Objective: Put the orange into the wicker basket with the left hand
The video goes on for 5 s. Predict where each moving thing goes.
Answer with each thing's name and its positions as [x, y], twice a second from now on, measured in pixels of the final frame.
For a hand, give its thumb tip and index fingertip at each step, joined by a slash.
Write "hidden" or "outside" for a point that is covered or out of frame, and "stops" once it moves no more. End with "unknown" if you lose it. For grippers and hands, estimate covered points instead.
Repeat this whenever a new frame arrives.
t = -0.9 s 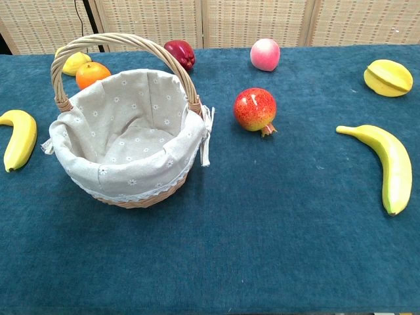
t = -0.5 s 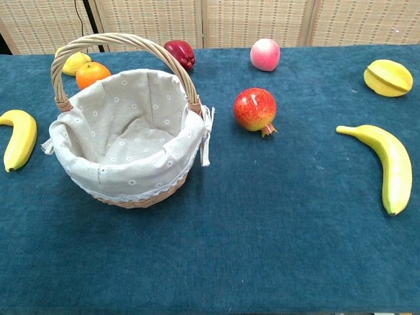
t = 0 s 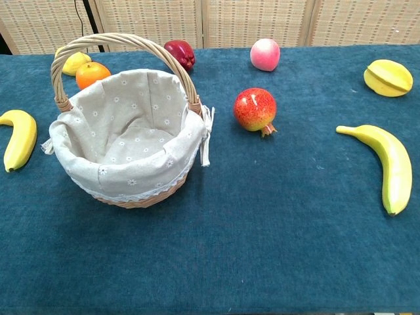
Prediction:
orange: [93, 77] [93, 77] [93, 77] [93, 77] [93, 77] [93, 77] [94, 77] [89, 81] [92, 79] [82, 60] [23, 44]
left robot hand: outside outside outside [46, 92]/[54, 33] [71, 95]/[87, 39] [85, 97]/[107, 46] [89, 98]/[112, 54] [85, 98]/[105, 69] [89, 95]/[108, 67] [81, 83]/[96, 43] [23, 73]/[30, 20]

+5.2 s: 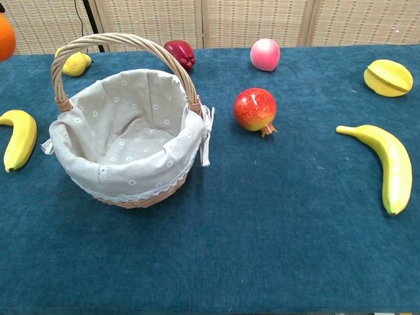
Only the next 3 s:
orange: [0, 38] [28, 58] [9, 58] [28, 93] [56, 115] [138, 126] [156, 136]
left robot hand: [0, 69]/[3, 10] [32, 91]/[56, 37] [5, 93]/[31, 33] [27, 130]/[59, 70] [48, 149]/[94, 84] [39, 158]/[96, 79] outside

